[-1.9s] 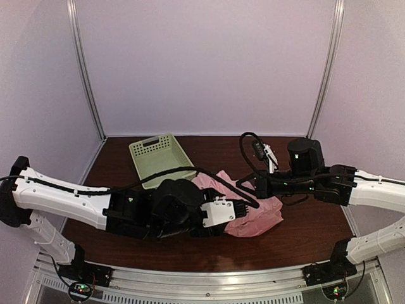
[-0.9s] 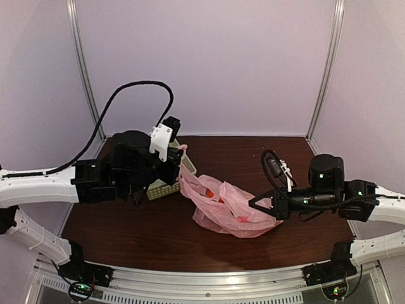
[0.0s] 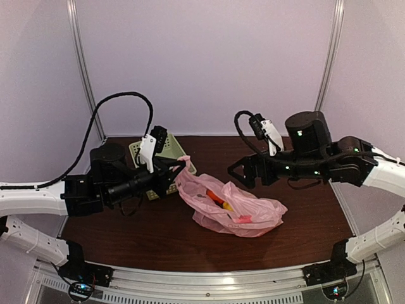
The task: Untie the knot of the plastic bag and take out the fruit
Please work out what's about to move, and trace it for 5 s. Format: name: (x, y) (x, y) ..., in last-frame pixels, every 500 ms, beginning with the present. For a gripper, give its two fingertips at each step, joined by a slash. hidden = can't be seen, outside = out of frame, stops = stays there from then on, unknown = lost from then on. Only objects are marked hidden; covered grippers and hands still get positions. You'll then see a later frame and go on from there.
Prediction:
pink plastic bag: (230, 205) (230, 205) (231, 203) (234, 196) (236, 190) (236, 192) (239, 191) (244, 189) (253, 172) (263, 183) (264, 184)
yellow pear: hidden hidden hidden hidden (227, 205) (221, 210) (222, 210) (224, 207) hidden (255, 197) (255, 196)
orange: (213, 197) (213, 197) (215, 196) (225, 190) (233, 186) (234, 192) (235, 192) (238, 190) hidden (263, 177) (262, 177)
dark purple fruit: hidden hidden hidden hidden (212, 194) (213, 198) (214, 198) (217, 196) hidden (251, 181) (251, 181)
long yellow fruit: (227, 206) hidden hidden hidden (246, 196) hidden hidden hidden hidden (267, 193) (267, 193)
robot's left gripper: (184, 162)/(184, 162) (184, 162)/(184, 163) (183, 161)/(183, 161) (177, 157)/(177, 157) (171, 160)/(186, 167) (171, 193)/(189, 191) (180, 205)/(199, 200) (197, 207)/(198, 206) (183, 202)/(183, 202) (187, 192)/(202, 202) (218, 186)/(235, 206)
robot's right gripper: (229, 171)/(252, 161) (210, 187)/(231, 177) (227, 191)/(233, 188) (269, 126)/(269, 126) (263, 157)/(263, 157) (265, 149)/(265, 149) (266, 147)/(266, 147) (271, 146)/(271, 146) (290, 120)/(290, 120) (273, 143)/(273, 143) (272, 141)/(272, 141)

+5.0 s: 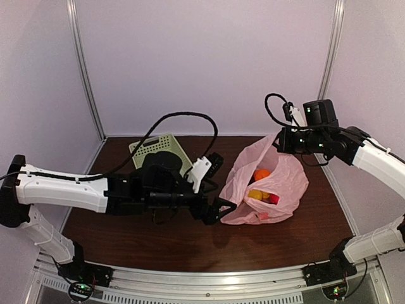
pink plastic bag: (264, 184) (264, 184) (256, 184) (240, 186) (238, 186) stops
yellow pear: (255, 196) (255, 197) (249, 198) (230, 201) (229, 200) (229, 199) (229, 199) hidden (230, 200) (234, 200) (237, 199)
orange: (262, 177) (262, 177) (258, 178) (240, 181) stops
dark purple fruit: (251, 181) (250, 182) (243, 180) (222, 182) (222, 181) (222, 181) (222, 181) (222, 181) (224, 183) stops
red apple: (273, 199) (273, 200) (268, 202) (248, 205) (252, 209) hidden hidden hidden hidden hidden (264, 201)
long yellow fruit: (267, 193) (267, 193) (263, 195) (245, 199) hidden hidden hidden hidden hidden hidden (254, 191)
robot's left gripper: (218, 186)/(235, 206) (227, 193)/(240, 206) (227, 192)/(227, 192) (205, 187)/(205, 187) (202, 186)/(202, 186) (202, 184)/(202, 184) (201, 183)/(201, 183) (201, 183)/(201, 183) (197, 181)/(197, 181) (184, 180)/(184, 180) (191, 182)/(191, 182)
robot's right gripper: (272, 141)/(272, 141) (270, 142)/(270, 142) (263, 145)/(263, 145) (230, 146)/(234, 146) (242, 145)/(258, 143) (219, 214)/(233, 205) (221, 219)/(237, 210) (217, 217)/(235, 206) (242, 202)/(242, 202) (281, 211)/(281, 211) (282, 200)/(300, 200)

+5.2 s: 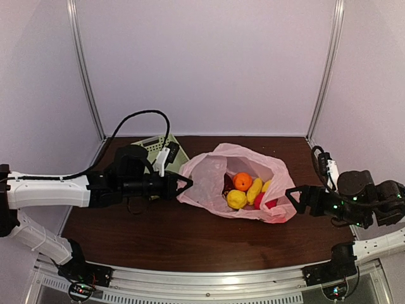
yellow pear: (237, 199) (237, 199) (237, 199) (236, 200) (236, 200) (236, 200) (232, 198) (226, 194) (221, 188) (216, 183) (212, 178)
robot's left gripper: (192, 183)/(192, 183) (193, 183)/(193, 183) (191, 185)/(191, 185) (187, 192)/(187, 192) (185, 189)/(185, 189) (185, 190)/(185, 190) (185, 190)/(185, 190) (185, 189)/(186, 189) (173, 174)/(184, 182) (191, 170)/(201, 193) (200, 175)/(213, 199)
robot's right gripper: (286, 192)/(306, 192) (266, 169)/(288, 165) (225, 185)/(244, 179) (225, 191)/(245, 186) (226, 196)/(246, 190) (225, 199)/(241, 195) (225, 199)/(241, 194) (222, 204)/(237, 197) (223, 187)/(235, 181) (209, 181)/(219, 177) (208, 178)/(217, 175)

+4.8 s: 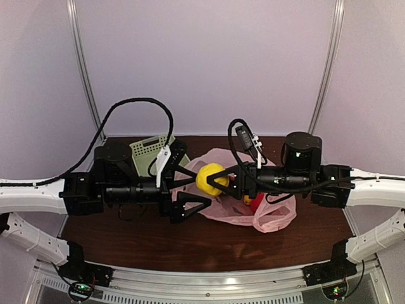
pink plastic bag: (235, 190) (235, 190) (235, 190) (235, 190) (235, 190) (235, 200) (235, 208) stops
yellow pear: (213, 179) (211, 178) (208, 176) (204, 177) (202, 177) (209, 211) (214, 236) (214, 236) hidden hidden (215, 211)
robot's left gripper: (199, 177)/(210, 202) (200, 174)/(214, 196) (198, 172)/(212, 191) (196, 171)/(211, 187) (195, 170)/(209, 186) (186, 158)/(196, 165) (175, 153)/(187, 159) (161, 171)/(180, 176) (160, 174)/(180, 178) (160, 174)/(179, 178) (166, 168)/(180, 175)
robot's right gripper: (208, 180)/(217, 176) (206, 176)/(215, 174) (203, 176)/(213, 175) (198, 179)/(209, 178) (197, 179)/(210, 178) (234, 154)/(251, 154) (213, 206)/(234, 193) (201, 243)/(223, 229) (205, 247)/(225, 235) (207, 242)/(223, 233) (208, 228)/(223, 216)

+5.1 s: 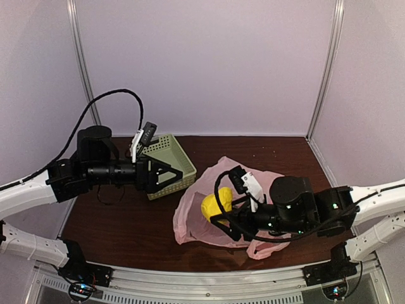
yellow pear: (216, 205) (212, 194) (209, 197) (210, 194) (199, 180) (161, 146) (158, 159) (155, 173) (158, 183) stops
robot's left gripper: (171, 168)/(182, 175) (192, 183)/(191, 197) (206, 186)/(203, 201) (209, 192)/(206, 202) (202, 181)/(203, 189) (149, 148)/(160, 148) (146, 174)/(159, 177) (146, 176)/(159, 179) (145, 177)/(161, 181) (144, 172)/(161, 176) (146, 160)/(160, 169)
robot's right gripper: (212, 219)/(226, 207) (207, 210)/(218, 196) (206, 214)/(215, 198) (207, 211)/(216, 196) (214, 201)/(230, 181) (234, 178)/(254, 167) (239, 175)/(260, 165) (239, 176)/(260, 166) (239, 176)/(260, 166) (238, 177)/(260, 167) (224, 203)/(244, 190)

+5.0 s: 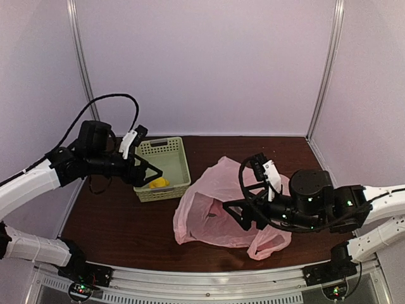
red apple: hidden hidden hidden hidden hidden hidden (258, 211) (260, 211) (260, 210) (238, 203) (213, 220)
robot's left gripper: (148, 164)/(161, 173) (168, 202)/(179, 211) (182, 212)/(188, 216) (187, 205)/(187, 205) (185, 203)/(185, 203) (185, 203)/(185, 203) (184, 204)/(184, 204) (184, 204)/(184, 204) (184, 206)/(184, 206) (186, 205)/(186, 205) (185, 202)/(185, 203)
robot's right gripper: (223, 205)/(243, 191) (210, 231)/(229, 215) (210, 240)/(225, 225) (215, 244)/(227, 230) (226, 226)/(240, 215) (241, 205)/(260, 197) (250, 203)/(274, 195) (252, 205)/(275, 197) (253, 204)/(273, 197) (227, 212)/(245, 199) (201, 232)/(216, 214)

